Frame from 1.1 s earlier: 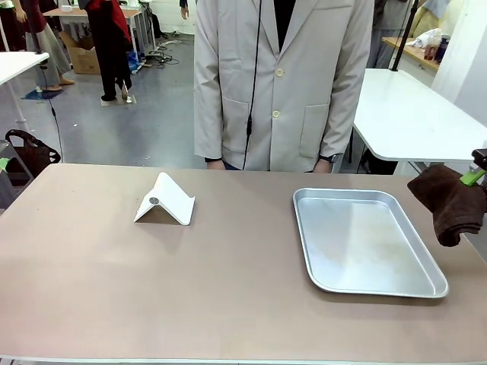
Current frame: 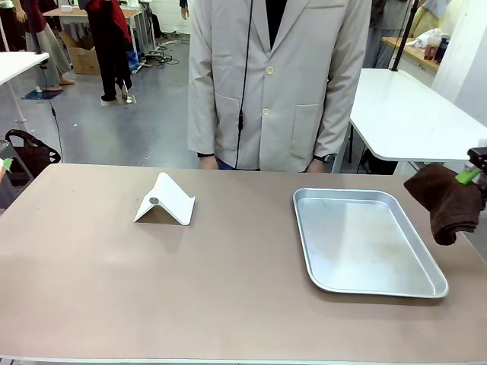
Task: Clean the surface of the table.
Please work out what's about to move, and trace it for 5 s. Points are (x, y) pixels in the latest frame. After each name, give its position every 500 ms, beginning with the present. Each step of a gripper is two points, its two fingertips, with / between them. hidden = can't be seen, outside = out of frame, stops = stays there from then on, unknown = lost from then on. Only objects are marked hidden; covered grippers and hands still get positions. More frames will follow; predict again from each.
lint roller with black handle: hidden (22, 154) (99, 146) (150, 166) (156, 168) (163, 171) (171, 178) (177, 188) (175, 189) (174, 191) (171, 192)
brown folded towel: (446, 200) (370, 174) (311, 180) (289, 195) (285, 195) (263, 198) (260, 212) (265, 211) (264, 213) (264, 215) (263, 218)
robot's left gripper: outside outside (77, 135)/(74, 143) (133, 157)/(128, 164) (133, 155)/(127, 162) (147, 156)/(141, 161) (158, 160)/(151, 164) (166, 170)/(159, 173) (165, 174)/(158, 178) (167, 172)/(150, 179) (167, 172)/(148, 180)
robot's right gripper: (439, 184)/(439, 184) (359, 155)/(359, 155) (295, 171)/(295, 171) (279, 182)/(279, 182) (279, 182)/(279, 182) (245, 187)/(245, 187) (249, 201)/(249, 201) (255, 200)/(255, 200) (256, 203)/(256, 203) (256, 205)/(254, 203) (258, 209)/(250, 199)

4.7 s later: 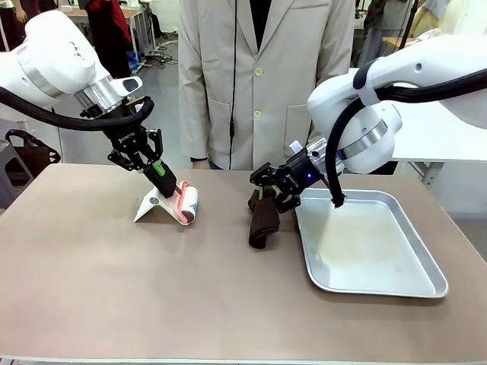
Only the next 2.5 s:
brown folded towel: (264, 216) (261, 220) (268, 224) (276, 228) stops
robot's left gripper: (170, 168)/(143, 180) (167, 166)/(142, 177) (151, 151)/(120, 168) (134, 148)/(102, 167) (123, 158)/(94, 179) (60, 170)/(51, 205)
robot's right gripper: (263, 211)/(248, 195) (267, 213)/(247, 190) (270, 212)/(249, 188) (306, 213)/(274, 199) (302, 193)/(271, 179) (330, 202)/(315, 168)

